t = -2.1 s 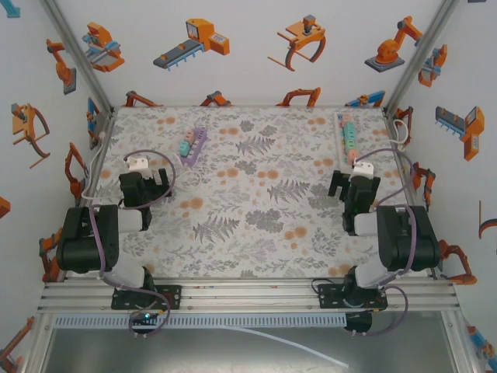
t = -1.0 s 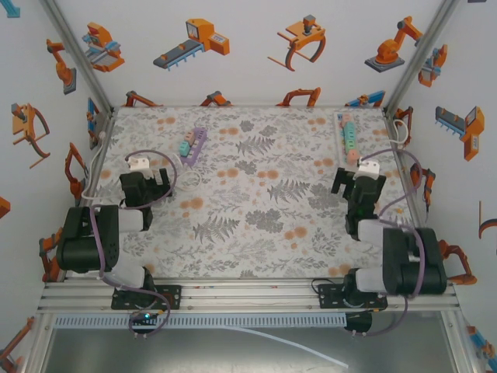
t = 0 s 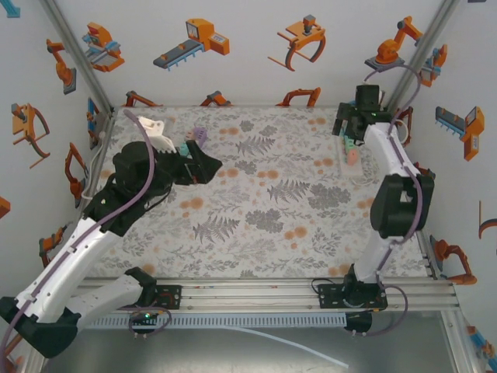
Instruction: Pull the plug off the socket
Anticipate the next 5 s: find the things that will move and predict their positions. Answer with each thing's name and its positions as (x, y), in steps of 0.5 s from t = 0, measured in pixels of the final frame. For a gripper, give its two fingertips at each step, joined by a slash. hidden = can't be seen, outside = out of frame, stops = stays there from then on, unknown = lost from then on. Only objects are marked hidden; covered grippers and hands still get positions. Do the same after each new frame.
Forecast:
white power strip: (347, 144) (347, 144) (343, 145) (301, 161) (279, 184) (265, 196) stops
dusty pink plug: hidden (347, 119) (338, 121) (285, 140) (258, 174) (241, 191) stops
teal plug: hidden hidden (338, 129) (294, 147) (269, 176) (254, 190) (254, 190) (254, 190) hidden hidden hidden
teal plug: (349, 136) hidden hidden (302, 155) (280, 180) (267, 191) stops
green plug: (351, 145) hidden hidden hidden hidden hidden hidden (280, 193) stops
salmon plug: (353, 156) (353, 156) (349, 158) (319, 173) (305, 189) hidden hidden (294, 194) stops
robot's left gripper: (190, 148)/(215, 149) (191, 185)/(215, 191) (182, 188)/(208, 193) (171, 193)/(198, 196) (172, 202)/(199, 204) (176, 208)/(202, 210) (180, 204)/(207, 205) (183, 187)/(207, 174) (201, 177)/(214, 168) (210, 187)/(221, 180) (215, 189)/(223, 184)
robot's right gripper: (344, 120)/(371, 127) (339, 148)/(364, 149) (339, 149)/(355, 149) (301, 169)/(315, 161) (287, 194)/(292, 179) (275, 205)/(277, 186) (268, 185)/(275, 161) (258, 160)/(273, 148) (231, 183)/(240, 165) (234, 190)/(237, 177) (231, 193)/(234, 182)

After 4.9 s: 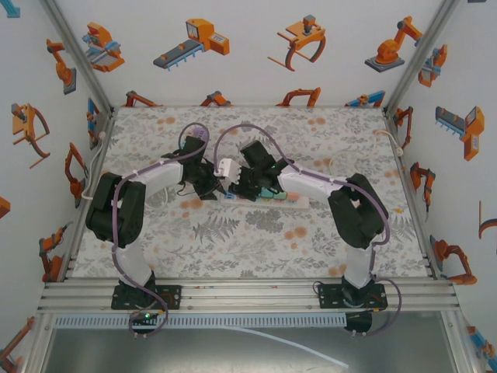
dusty pink plug: (241, 191) (241, 191) (241, 189) (240, 187) (246, 167) (274, 167) (299, 211) (297, 232) stops
robot's left gripper: (214, 189)/(223, 184) (216, 190)/(224, 185) (215, 190)/(223, 185) (215, 191)/(222, 185) (203, 186)/(216, 179) (196, 152)/(218, 156) (218, 187)/(229, 213) (232, 210)/(236, 241) (233, 211)/(238, 242) (231, 206)/(239, 236) (205, 182)/(229, 201)
robot's right gripper: (232, 192)/(234, 181) (231, 192)/(233, 184) (231, 192)/(233, 184) (223, 186)/(226, 178) (228, 159)/(234, 151) (275, 157)/(284, 154) (306, 207)/(311, 210) (301, 220)/(307, 224) (297, 217)/(308, 223) (304, 212)/(317, 219) (300, 183)/(321, 181)

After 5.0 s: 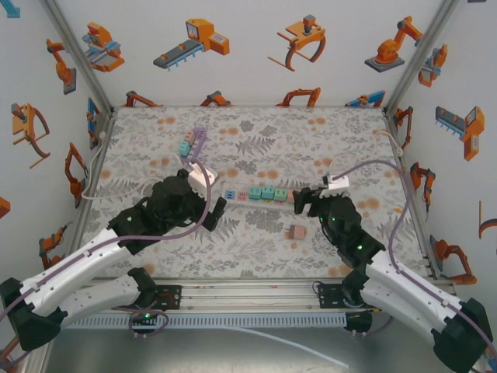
teal plug: (255, 193) (255, 193) (255, 193) (255, 193) (255, 193) (255, 193) (254, 189) (254, 185) (270, 184) (288, 189) (287, 210)
robot's left gripper: (204, 181)/(228, 201) (179, 174)/(206, 171) (196, 178)/(219, 169) (210, 186)/(224, 180) (217, 188)/(226, 184) (220, 187)/(228, 184) (222, 188)/(230, 185) (218, 190)/(229, 185) (208, 176)/(225, 172) (198, 175)/(219, 185) (200, 211)/(210, 240)
robot's right gripper: (300, 182)/(321, 180) (258, 179)/(273, 157) (244, 188)/(254, 167) (241, 196)/(247, 179) (242, 195)/(245, 184) (242, 194)/(244, 186) (244, 193)/(246, 185) (241, 185)/(243, 177) (255, 160)/(262, 153) (292, 174)/(300, 171) (288, 200)/(294, 199)

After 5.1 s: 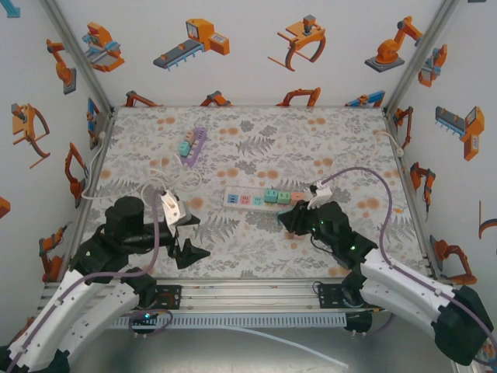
teal plug: (284, 216) (273, 230) stops
robot's left gripper: (203, 215)/(211, 245) (209, 216)/(215, 247) (209, 215)/(215, 247) (208, 214)/(215, 245) (191, 189)/(214, 205) (179, 178)/(206, 174) (192, 174)/(215, 163) (204, 181)/(226, 169) (213, 190)/(228, 182) (218, 196)/(231, 190) (220, 196)/(231, 191)
robot's right gripper: (284, 205)/(291, 204) (272, 215)/(279, 215) (271, 215)/(280, 215) (278, 211)/(289, 211) (288, 192)/(304, 186) (267, 180)/(287, 160) (251, 180)/(266, 159) (254, 193)/(267, 174) (256, 195)/(264, 183) (259, 196)/(263, 187) (259, 197)/(263, 188)

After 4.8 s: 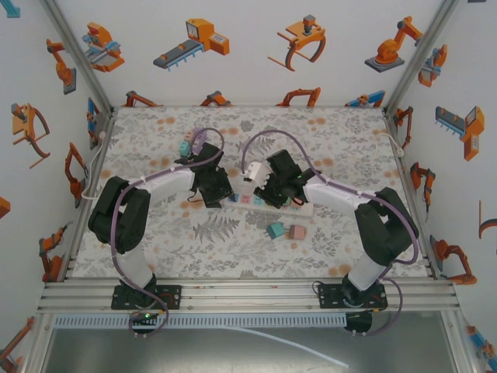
teal plug: (271, 196) (271, 195) (271, 195) (270, 189) (273, 171) (299, 172) (337, 201) hidden hidden hidden (315, 239)
robot's left gripper: (220, 196)/(231, 191) (220, 197)/(231, 191) (220, 196)/(231, 191) (219, 196)/(231, 191) (213, 197)/(226, 191) (206, 171)/(229, 165) (202, 179)/(222, 193) (226, 215)/(232, 248) (232, 221)/(235, 255) (233, 219)/(238, 252) (227, 202)/(242, 229)
robot's right gripper: (259, 196)/(263, 188) (259, 197)/(262, 189) (258, 196)/(261, 188) (257, 193)/(261, 186) (256, 163)/(261, 155) (297, 164)/(306, 161) (340, 202)/(347, 206) (320, 220)/(327, 224) (313, 223)/(320, 227) (314, 225)/(327, 232) (319, 196)/(335, 201)

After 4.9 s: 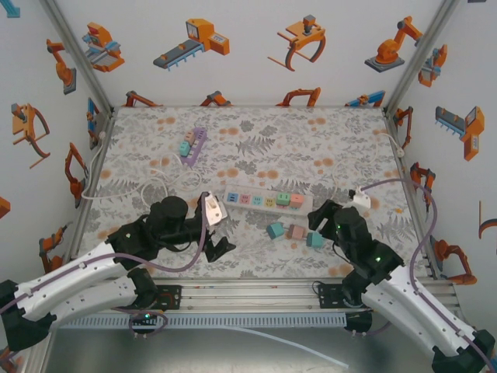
green plug: (283, 199) (283, 199) (283, 199) hidden hidden hidden hidden (278, 192) (274, 182) (281, 172) (307, 190)
robot's left gripper: (230, 210)/(240, 240) (204, 180)/(231, 187) (192, 179)/(218, 173) (200, 185)/(224, 178) (209, 185)/(231, 180) (212, 190)/(229, 186) (214, 194)/(228, 190) (215, 193)/(229, 190) (215, 193)/(229, 189) (214, 180)/(232, 177) (212, 174)/(233, 181)
robot's right gripper: (319, 204)/(333, 211) (305, 176)/(326, 169) (269, 172)/(286, 153) (264, 190)/(276, 171) (271, 197)/(278, 185) (270, 198)/(275, 188) (269, 198)/(272, 190) (266, 197)/(269, 189) (260, 185)/(263, 177) (274, 163)/(281, 157) (310, 185)/(317, 184)

